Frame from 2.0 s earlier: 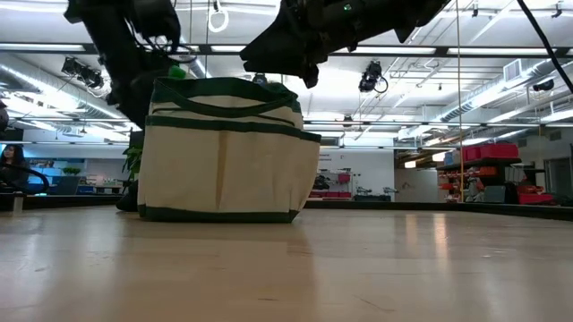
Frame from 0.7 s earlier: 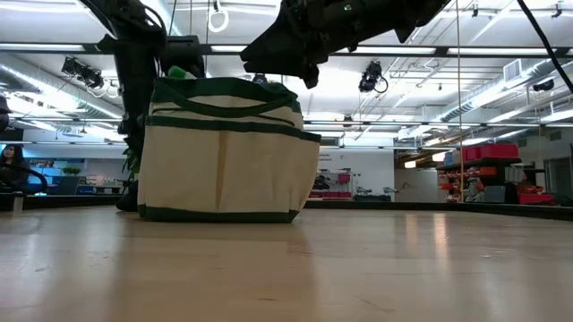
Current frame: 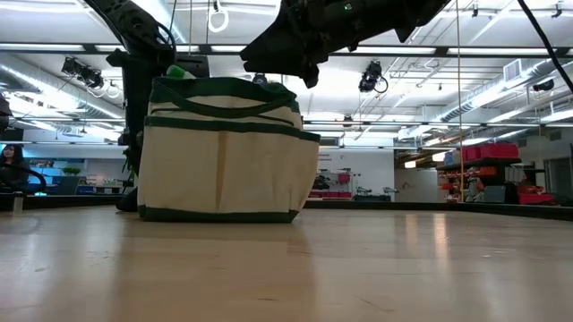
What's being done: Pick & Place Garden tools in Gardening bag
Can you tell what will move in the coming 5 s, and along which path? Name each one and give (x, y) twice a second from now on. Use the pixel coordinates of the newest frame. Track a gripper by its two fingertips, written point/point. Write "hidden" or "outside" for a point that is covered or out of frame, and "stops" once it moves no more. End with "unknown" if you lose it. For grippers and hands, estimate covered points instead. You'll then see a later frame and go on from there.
black and red gardening glove: (158, 196) (156, 195) (152, 179) (149, 163) (148, 136) (161, 93) (186, 52) (198, 27) (222, 20) (239, 24) (254, 29)
robot's left gripper: (149, 190)/(151, 191) (144, 189)/(144, 189) (146, 171)/(146, 171) (144, 143)/(144, 143) (145, 118)/(145, 118) (161, 79)/(161, 78) (173, 30)/(173, 30) outside outside outside outside
robot's right gripper: (241, 57)/(245, 67) (241, 57)/(245, 67) (241, 57)/(245, 67) (241, 57)/(245, 67) (241, 57)/(245, 67) (241, 57)/(245, 67) (242, 59)/(246, 68) (243, 63)/(248, 72) (278, 64)/(283, 70) (296, 59)/(300, 64) (298, 54)/(303, 60)

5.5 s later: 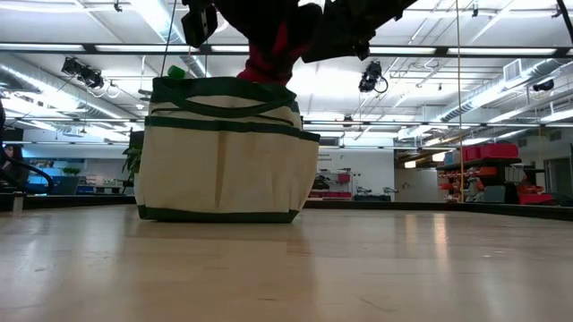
black and red gardening glove: (269, 34) (263, 46) (256, 56) (230, 69) stops
robot's left gripper: outside (258, 15)/(259, 12) (258, 26)/(261, 5) (255, 14)/outside (216, 19)/outside outside outside outside outside outside outside

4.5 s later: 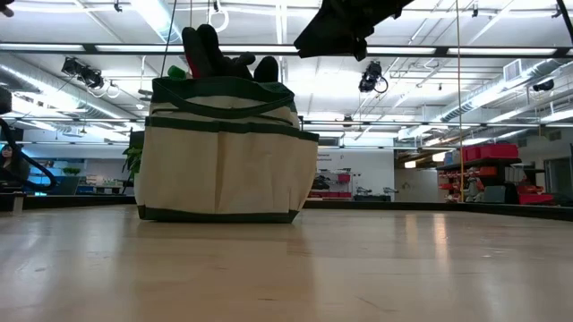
hand rake with wooden handle: hidden hidden hidden hidden (11, 109) (29, 75) (51, 33) (107, 21) (128, 46) (146, 65) (161, 73)
robot's left gripper: outside outside outside outside outside (38, 86)/(19, 85) (78, 45)/(66, 45) (139, 32)/(135, 33) (165, 60)/(163, 62) (173, 80)/(171, 79) (180, 94)/(180, 90)

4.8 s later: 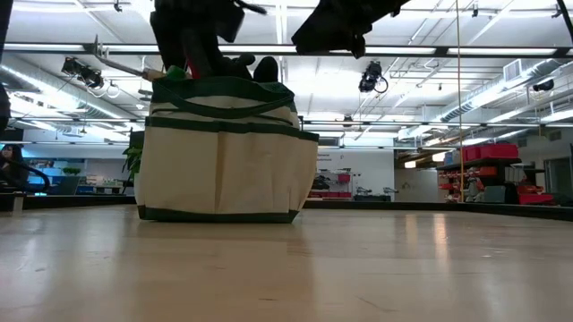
black and red gardening glove: (230, 69) (229, 66) (232, 63) (236, 60) stops
hand rake with wooden handle: (155, 73) (170, 72) (185, 77) (197, 88) (204, 95) (204, 96) hidden hidden hidden hidden hidden
robot's left gripper: (175, 89)/(175, 87) (186, 93)/(188, 86) (205, 95)/(208, 89) (214, 117)/(219, 111) (217, 123)/(224, 116) (216, 116)/(223, 108) (212, 111)/(222, 94) (215, 52)/(218, 36) outside outside (153, 7)/outside
robot's right gripper: (293, 43)/(297, 51) (291, 38)/(295, 47) (290, 38)/(295, 46) (289, 35)/(293, 43) (290, 37)/(294, 45) (290, 37)/(294, 45) (290, 38)/(295, 46) (291, 39)/(295, 47) (290, 38)/(295, 46) (290, 35)/(294, 44) outside/(306, 9)

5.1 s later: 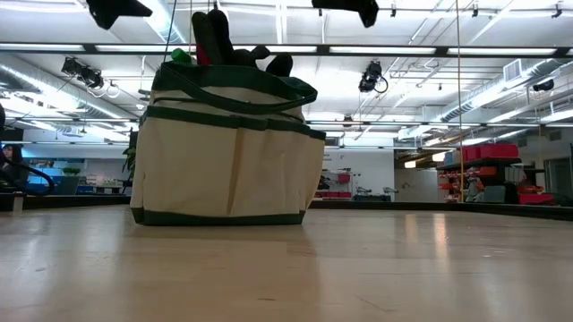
robot's left gripper: (152, 12)/outside (135, 41)/(129, 24) (135, 46)/(131, 32) (135, 53)/(136, 43) (148, 67)/(148, 57) (149, 85)/(147, 77) (150, 92)/(148, 83) (148, 104)/(140, 96) (147, 110)/(140, 101) (147, 110)/(140, 101) (153, 115)/(149, 107)
robot's right gripper: outside/(311, 6) (326, 12)/(327, 22) (379, 25)/(378, 35) (409, 15)/(405, 24) (417, 25)/(412, 34) (416, 31)/(412, 41) (426, 46)/(421, 55) (431, 56)/(426, 66) (431, 78)/(426, 90) (431, 78)/(426, 89) (432, 94)/(428, 104)

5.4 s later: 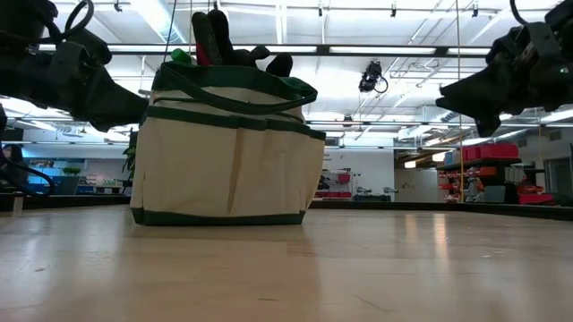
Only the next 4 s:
robot's left gripper: (156, 118)/(154, 110) (156, 118)/(154, 111) (158, 120)/(158, 114) (158, 120)/(158, 113) (156, 98)/(156, 88) (154, 88)/(153, 76) stops

